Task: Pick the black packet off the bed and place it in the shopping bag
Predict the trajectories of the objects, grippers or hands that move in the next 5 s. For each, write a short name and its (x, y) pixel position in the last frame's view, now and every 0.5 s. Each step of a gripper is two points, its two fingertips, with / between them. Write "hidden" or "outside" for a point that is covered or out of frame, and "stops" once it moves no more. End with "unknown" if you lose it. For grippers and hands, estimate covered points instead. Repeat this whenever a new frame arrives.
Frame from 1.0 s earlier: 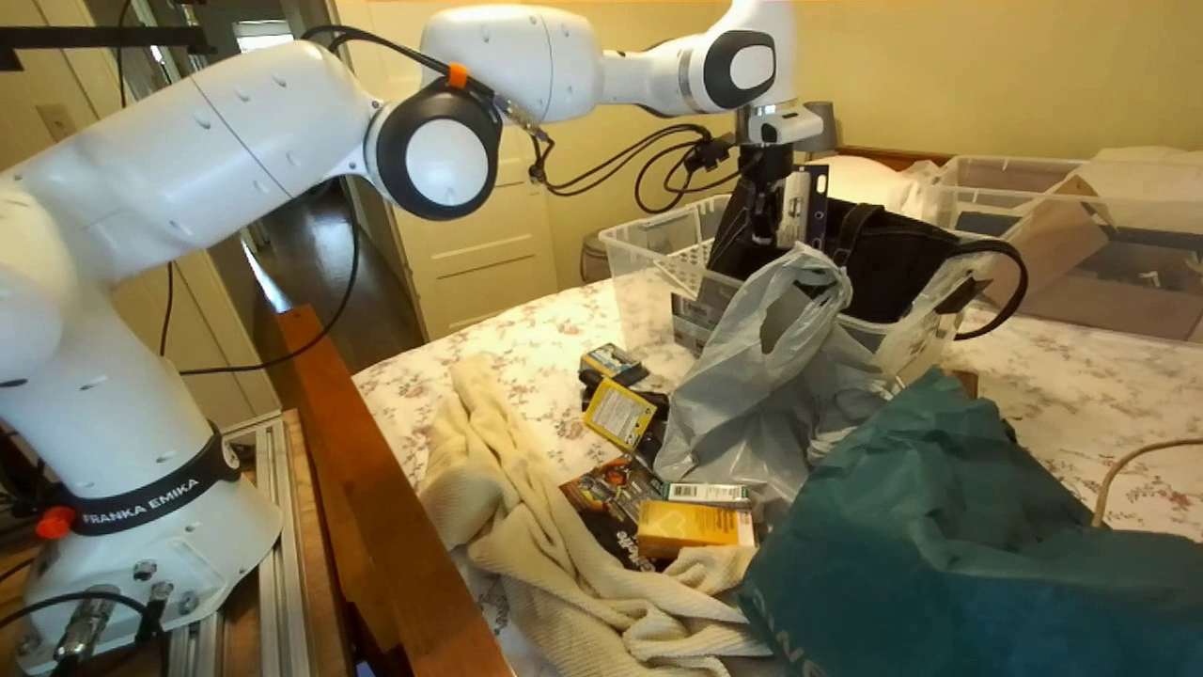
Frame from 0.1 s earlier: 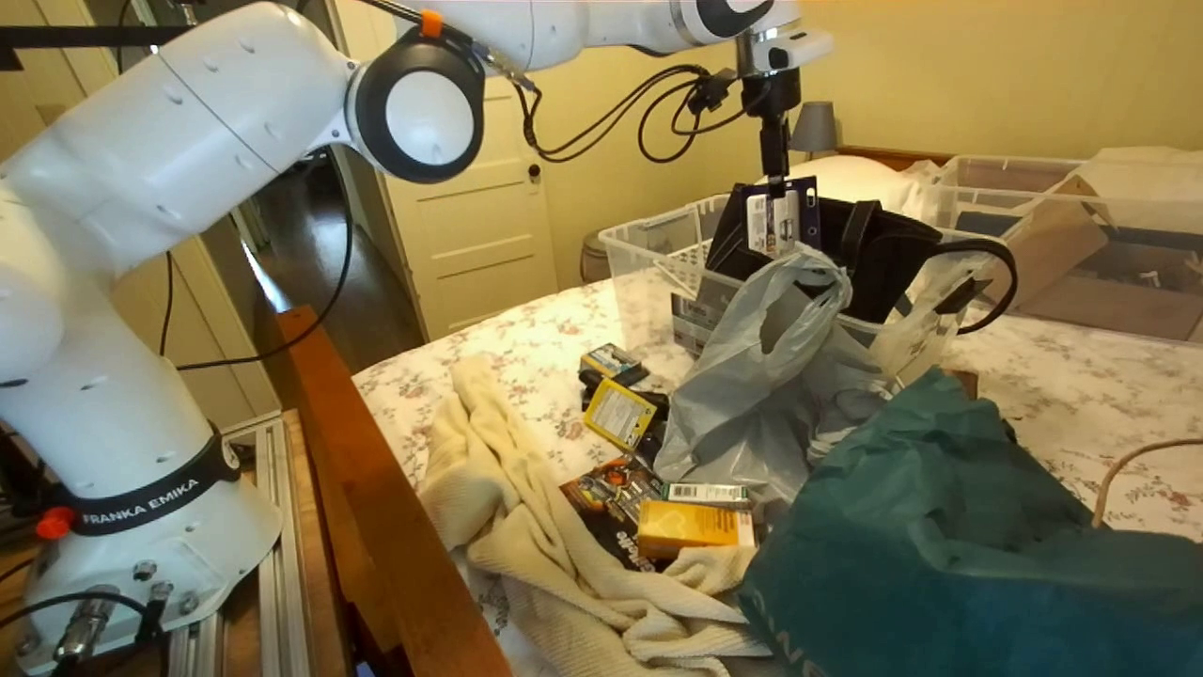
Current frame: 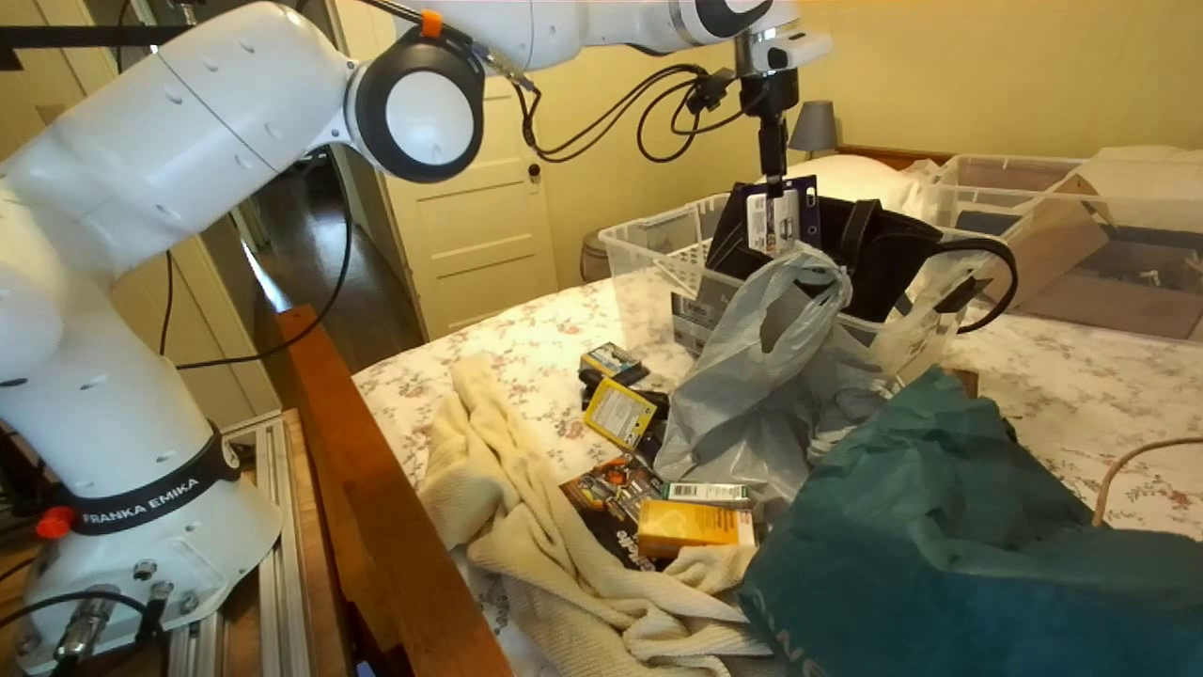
black packet: (776, 228) (776, 228) (776, 228) (776, 228) (776, 228) (780, 232) (781, 237) (775, 243) (771, 244) (769, 257) (768, 270)
gripper: (777, 197)/(782, 178) (758, 190)/(762, 168) (747, 190)/(750, 166) (740, 196)/(745, 172) (743, 204)/(747, 176) (754, 211)/(757, 196) (757, 212)/(760, 207) (755, 213)/(756, 212) (765, 203)/(765, 202) (765, 208)/(766, 207) (754, 214)/(765, 208)

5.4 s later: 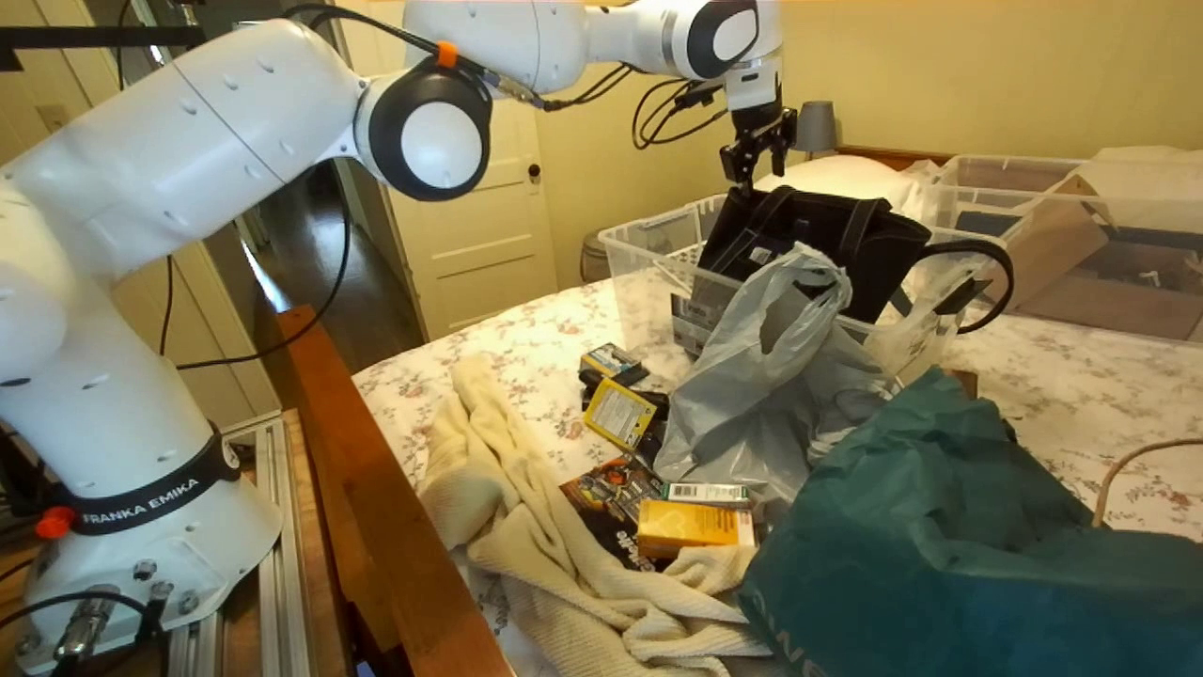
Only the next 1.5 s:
gripper: (751, 197)/(779, 178) (751, 180)/(783, 150) (761, 181)/(777, 150) (763, 188)/(762, 163)

